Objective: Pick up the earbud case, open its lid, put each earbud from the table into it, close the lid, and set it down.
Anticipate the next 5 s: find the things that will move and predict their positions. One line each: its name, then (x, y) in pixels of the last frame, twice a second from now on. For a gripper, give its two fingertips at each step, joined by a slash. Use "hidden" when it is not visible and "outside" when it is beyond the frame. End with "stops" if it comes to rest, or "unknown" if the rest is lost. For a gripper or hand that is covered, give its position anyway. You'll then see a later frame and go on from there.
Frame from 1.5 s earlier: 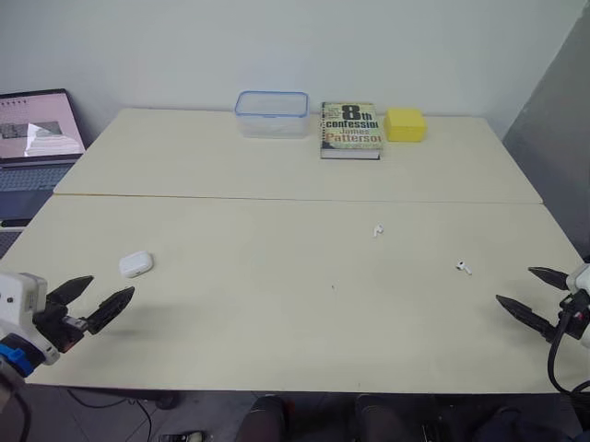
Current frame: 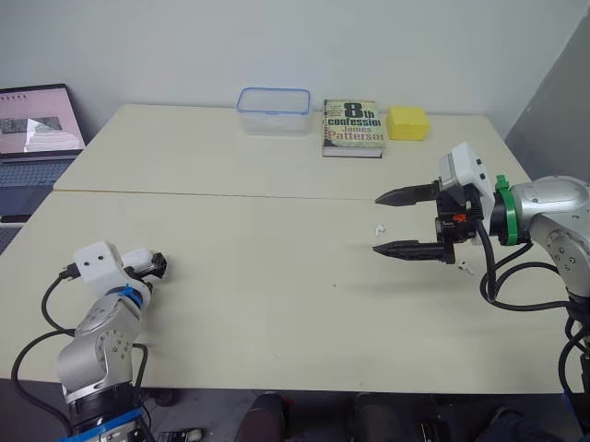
white earbud case: (136, 263) (136, 264) (165, 268) (306, 273) (323, 273) (324, 274) (322, 272) (335, 267) (346, 274) (343, 280) (343, 279)
left gripper: (127, 255)/(160, 266) (123, 258)/(153, 267) (154, 262)/(181, 271) (307, 256)/(320, 287) (325, 254)/(332, 291) (327, 255)/(333, 293) (324, 253)/(332, 298) (307, 255)/(317, 301) (317, 256)/(324, 299) (335, 261)/(341, 296) (339, 270)/(343, 289)
right gripper: (374, 202)/(372, 248) (370, 205)/(369, 251) (372, 222)/(368, 266) (368, 266)/(358, 297) (334, 277)/(322, 294) (325, 278)/(317, 287) (324, 278)/(317, 284) (337, 269)/(332, 279) (348, 268)/(346, 285) stops

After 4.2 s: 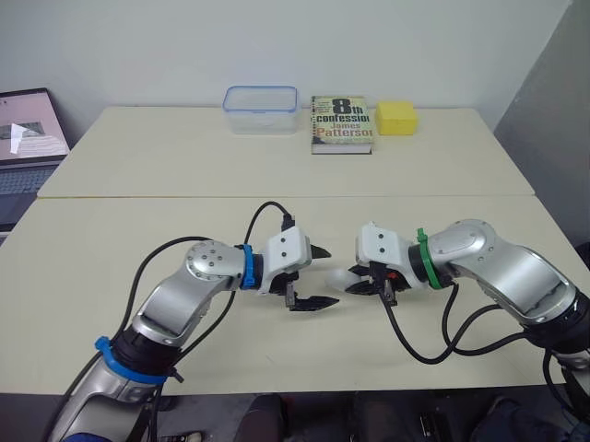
white earbud case: (343, 280) (343, 279) (342, 278) (336, 275) (330, 271) (330, 269) (333, 272) (315, 252) (293, 229) (276, 216) (276, 215)
left gripper: (332, 255)/(339, 300) (336, 264)/(342, 293) (339, 271)/(343, 287) (334, 270)/(339, 284) (328, 268)/(335, 281) (328, 267)/(336, 279) (331, 272)/(338, 285) (312, 255)/(321, 264) (289, 234)/(302, 239) (274, 221)/(288, 225) (274, 220)/(289, 224)
right gripper: (345, 273)/(344, 290) (345, 272)/(344, 289) (345, 268)/(345, 288) (349, 253)/(349, 288) (352, 238)/(354, 288) (338, 229)/(338, 279) (335, 218)/(333, 267) (377, 216)/(369, 264) (408, 232)/(393, 276) (418, 255)/(397, 294) (414, 250)/(384, 273)

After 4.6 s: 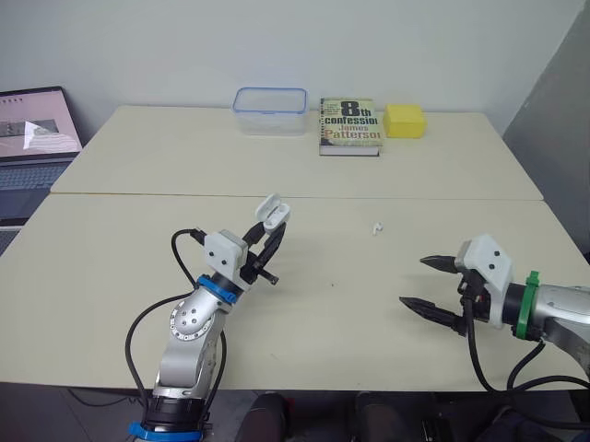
white earbud case: (273, 214) (277, 216) (281, 217) (281, 219) (280, 221) (279, 224) (278, 228) (280, 235) stops
white earbud: (378, 230) hidden hidden hidden (388, 288) (415, 313) (436, 332) (438, 333) (438, 331) (437, 327) (414, 298)
left gripper: (271, 218)/(286, 222) (275, 220)/(289, 224) (279, 222)/(293, 227) (279, 224)/(293, 228) (278, 226)/(292, 230) (277, 228)/(292, 232) (276, 233)/(291, 236) (278, 239)/(292, 243) stops
right gripper: (419, 260)/(398, 297) (412, 247)/(380, 267) (405, 235)/(362, 238) (396, 246)/(362, 245) (386, 271)/(375, 279) (405, 307)/(406, 319) (422, 318)/(429, 345) (428, 311)/(435, 349) (431, 313)/(435, 342) (431, 318)/(432, 335) (408, 292)/(408, 304)

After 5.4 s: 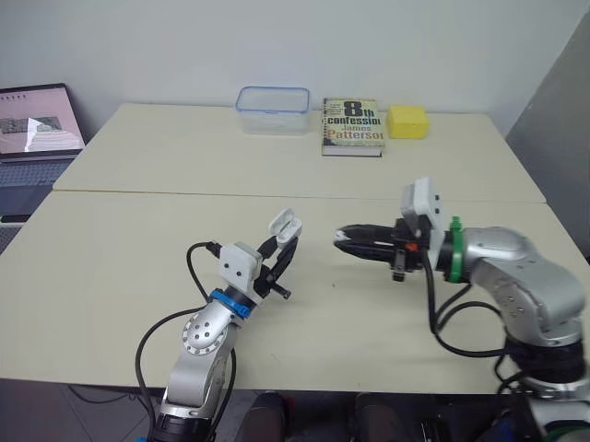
white earbud: (342, 237) (300, 216) (287, 221) (286, 225) (286, 230) (289, 231) (291, 231) (292, 230) (294, 230) (293, 233) (292, 237)
white earbud: hidden (464, 267) (464, 267) (464, 267) (464, 267) hidden (464, 267) (464, 267) (464, 267) (461, 266) (447, 309)
right gripper: (337, 230)/(334, 243) (299, 209)/(292, 219) (285, 215)/(279, 224) (284, 219)/(277, 228) (290, 215)/(271, 239) (351, 205)/(328, 242) (484, 271)/(454, 300) (519, 280)/(481, 302) (488, 259)/(454, 276) (459, 258)/(443, 268) (442, 302)/(436, 313)

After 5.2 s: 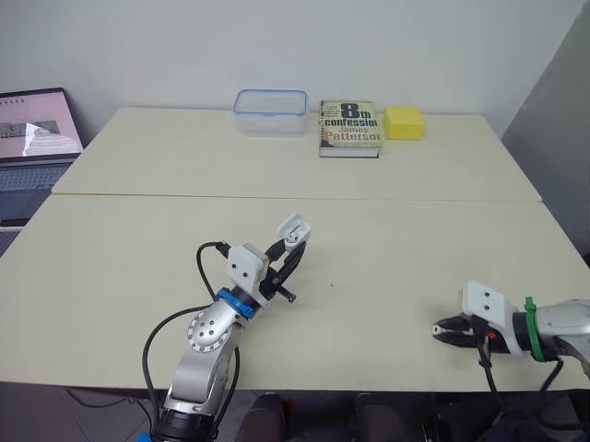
white earbud case: (294, 232) (292, 237) (290, 242) (292, 244) (294, 247) (291, 250) (294, 242) (300, 224) (303, 216) stops
white earbud: (292, 239) (291, 243) (289, 248) (290, 250) (292, 253) (290, 255) (293, 248) (299, 230) (301, 222) stops
white earbud: (441, 331) (466, 337) (478, 336) (480, 338) (480, 338) (480, 338) hidden (326, 197) (309, 197) (310, 204) (312, 210)
left gripper: (292, 237)/(306, 241) (290, 241)/(304, 245) (288, 246)/(302, 251) (289, 247)/(304, 253) (291, 251)/(305, 256) (289, 253)/(303, 258) (292, 246)/(306, 251) (298, 228)/(313, 233) (302, 221)/(317, 226) stops
right gripper: (435, 323)/(432, 336) (457, 332)/(459, 344) (468, 323)/(472, 341) (465, 303)/(472, 340) (472, 315)/(478, 348) (470, 324)/(474, 341) (427, 283)/(428, 295) (324, 189)/(318, 200) (309, 186)/(301, 196) (314, 188)/(301, 205) (319, 189)/(301, 215)

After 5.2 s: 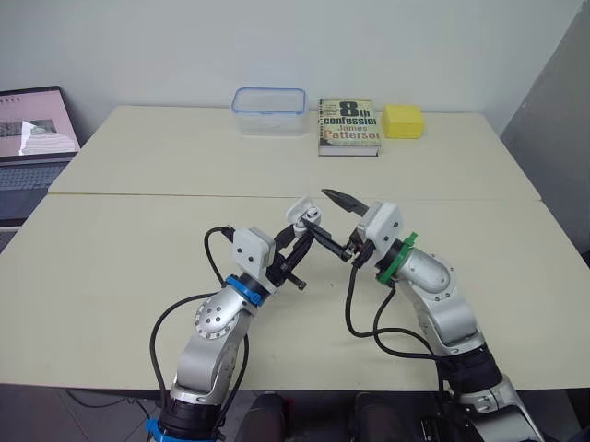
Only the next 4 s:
white earbud case: (304, 216) (323, 233) (354, 261) (369, 278) (368, 281) (367, 286) (329, 265) (320, 267) (317, 269)
white earbud: (302, 222) (319, 237) (347, 263) hidden hidden hidden hidden hidden hidden
white earbud: (313, 213) (332, 229) (364, 261) hidden hidden hidden hidden hidden hidden
left gripper: (302, 221)/(317, 226) (321, 235)/(334, 243) (351, 261)/(359, 277) (365, 275)/(371, 295) (364, 276)/(370, 296) (363, 279)/(371, 298) (330, 267)/(336, 271) (326, 274)/(330, 275) (249, 251)/(262, 280)
right gripper: (321, 190)/(301, 218) (368, 154)/(348, 191) (391, 176)/(380, 202) (388, 217)/(385, 230) (378, 244)/(378, 252) (372, 268)/(372, 272) (383, 245)/(383, 249) (385, 247)/(385, 250) (400, 240)/(401, 275)

